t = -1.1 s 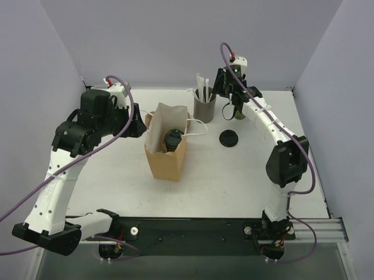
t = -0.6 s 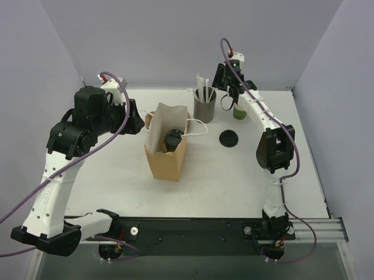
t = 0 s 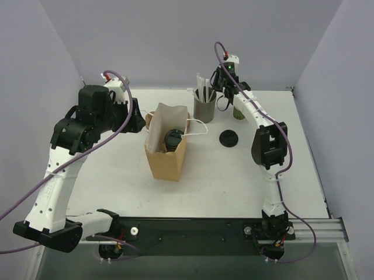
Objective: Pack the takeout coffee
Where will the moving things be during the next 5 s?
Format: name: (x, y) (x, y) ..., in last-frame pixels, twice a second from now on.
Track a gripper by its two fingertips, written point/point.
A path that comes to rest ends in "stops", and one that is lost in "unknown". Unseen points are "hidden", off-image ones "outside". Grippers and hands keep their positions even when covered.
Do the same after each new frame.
white wrapped straw: (208, 103) (208, 102) (212, 100) (215, 94) (212, 87) (176, 123) (161, 141) stops
robot's left gripper: (128, 121)/(145, 122) (128, 121)/(145, 122) (128, 120)/(145, 122) (129, 119)/(146, 120) (127, 121)/(144, 121) (124, 122)/(141, 122) (123, 122)/(140, 122) (122, 122)/(140, 122) (121, 123)/(143, 122) (117, 122)/(139, 120) (109, 122)/(132, 119)
robot's right gripper: (214, 83)/(216, 84) (213, 81)/(213, 81) (221, 69)/(221, 69) (230, 58)/(230, 58) (228, 57)/(228, 57) (173, 97)/(173, 97) (156, 124)/(156, 124) (155, 128)/(159, 127) (149, 128)/(169, 121) (187, 106)/(209, 104) (201, 115)/(224, 115)

